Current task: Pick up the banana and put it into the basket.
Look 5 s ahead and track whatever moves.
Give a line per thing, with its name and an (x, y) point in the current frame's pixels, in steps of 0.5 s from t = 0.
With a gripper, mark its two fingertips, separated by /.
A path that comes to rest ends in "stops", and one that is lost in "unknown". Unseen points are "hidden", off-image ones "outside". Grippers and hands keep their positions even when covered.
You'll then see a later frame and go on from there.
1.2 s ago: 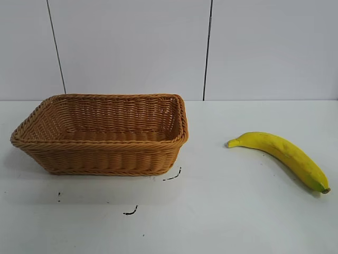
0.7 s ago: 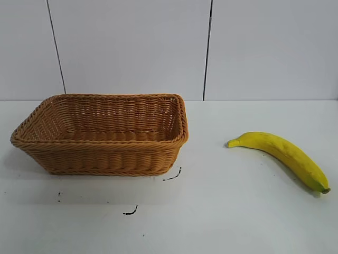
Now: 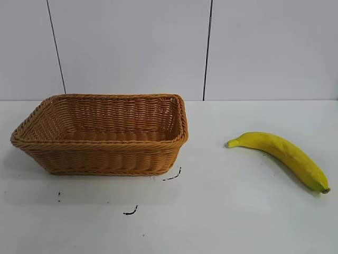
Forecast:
yellow banana: (285, 155) (285, 155) (285, 155) (285, 155) (285, 155) (285, 155) (283, 155) (285, 120) (284, 71) (240, 54) (170, 54)
black robot gripper: outside outside outside (291, 115)/(327, 101) (273, 133)/(308, 118) (266, 158)/(301, 144) (269, 165)/(295, 151) (278, 128)/(297, 116) (278, 79)/(298, 68) (236, 64)/(254, 53) (169, 65)/(182, 55)

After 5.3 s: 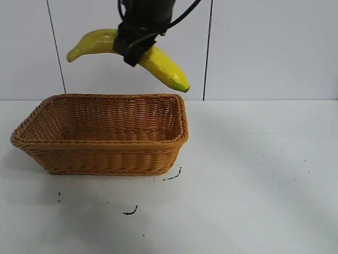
yellow banana: (131, 55) (105, 96) (104, 113) (97, 131) stops
black robot gripper: (131, 66)/(142, 56) (98, 110)/(111, 100) (98, 130)/(110, 119) (101, 117)/(103, 104) (128, 94)/(165, 77) (192, 85)/(231, 77) (255, 77)/(296, 77) (283, 67)/(327, 67) outside outside outside

